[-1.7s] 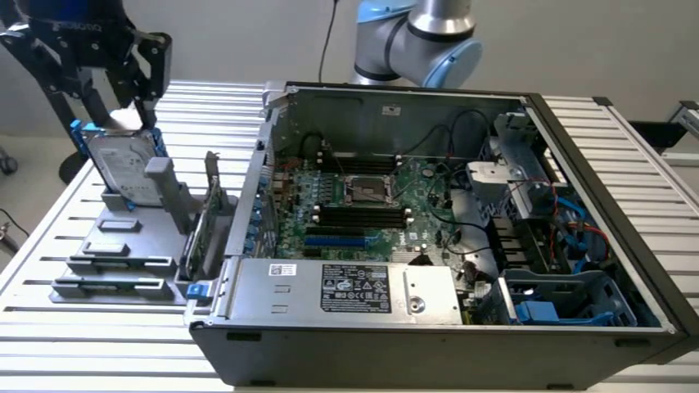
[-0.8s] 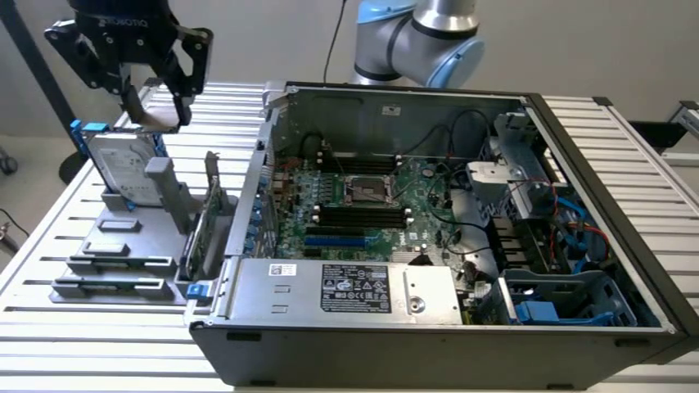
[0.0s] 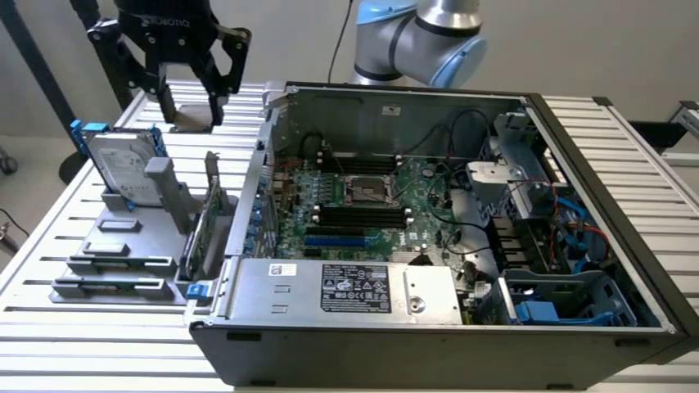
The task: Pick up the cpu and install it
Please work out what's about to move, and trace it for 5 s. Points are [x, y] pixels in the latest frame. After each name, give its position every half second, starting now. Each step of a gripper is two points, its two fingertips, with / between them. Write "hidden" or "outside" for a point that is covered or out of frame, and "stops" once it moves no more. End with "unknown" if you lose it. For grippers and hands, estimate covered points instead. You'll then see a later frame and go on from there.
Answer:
silver square CPU: [193, 119] [214, 119] [235, 118] [256, 118] [277, 119] [297, 120] [316, 122] [331, 124] [346, 126] [358, 126] [366, 128]
gripper: [220, 126]/[180, 125] [240, 126]/[200, 125] [261, 126]/[221, 125] [281, 125]/[242, 124] [301, 124]/[263, 123] [320, 127]/[283, 125] [337, 129]/[301, 128] [351, 131]/[317, 130] [364, 132]/[331, 131] [375, 133]/[343, 131] [384, 134]/[353, 133]

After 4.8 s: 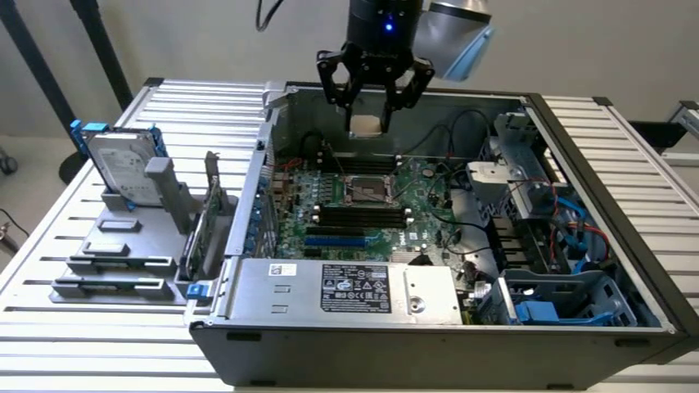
silver square CPU: [365, 127] [367, 130] [370, 134] [372, 137] [375, 141] stops
gripper: [381, 133]/[349, 132] [386, 136]/[355, 135] [388, 140]/[357, 139] [389, 144]/[359, 143] [389, 147]/[360, 145] stops

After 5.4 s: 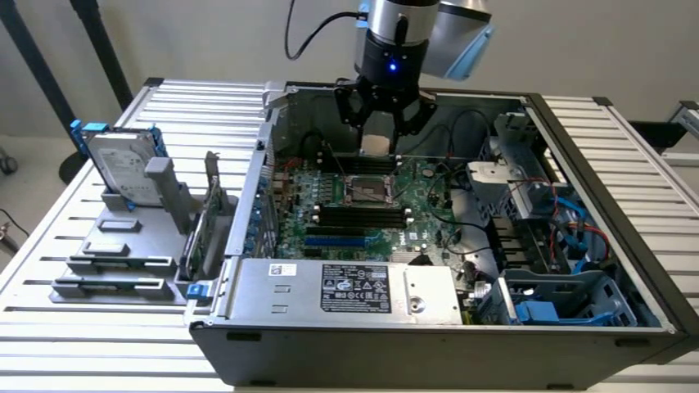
silver square CPU: [375, 146] [375, 148] [375, 150] [375, 152] [375, 153] [375, 156] [375, 158] [375, 160] [375, 162] stops
gripper: [389, 154]/[361, 149] [389, 156]/[362, 149] [389, 158]/[362, 150] [389, 160]/[363, 151] [389, 162]/[364, 152] [389, 165]/[365, 153] [388, 167]/[366, 154] [388, 170]/[367, 156] [387, 173]/[368, 157] [386, 176]/[370, 159] [386, 179]/[371, 161]

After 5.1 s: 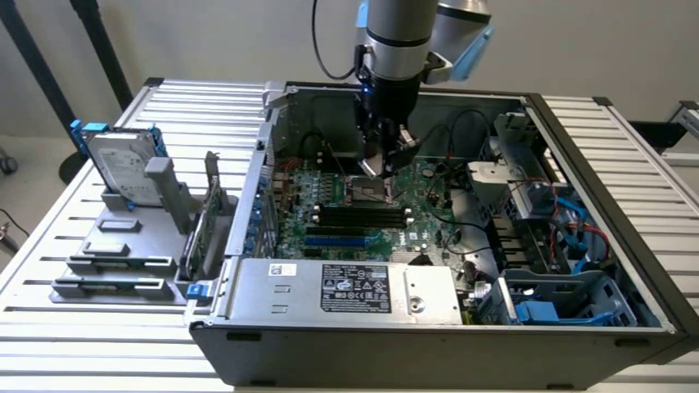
silver square CPU: [375, 166] [375, 168] [375, 170] [375, 171] [375, 172] [375, 174] [374, 175] [372, 176] [368, 176] stops
gripper: [385, 179]/[371, 162] [384, 182]/[372, 164] [383, 184]/[373, 165] [381, 185]/[373, 166] [379, 186]/[373, 167] [377, 187]/[374, 168] [375, 189]/[374, 170] [371, 190]/[371, 171] stops

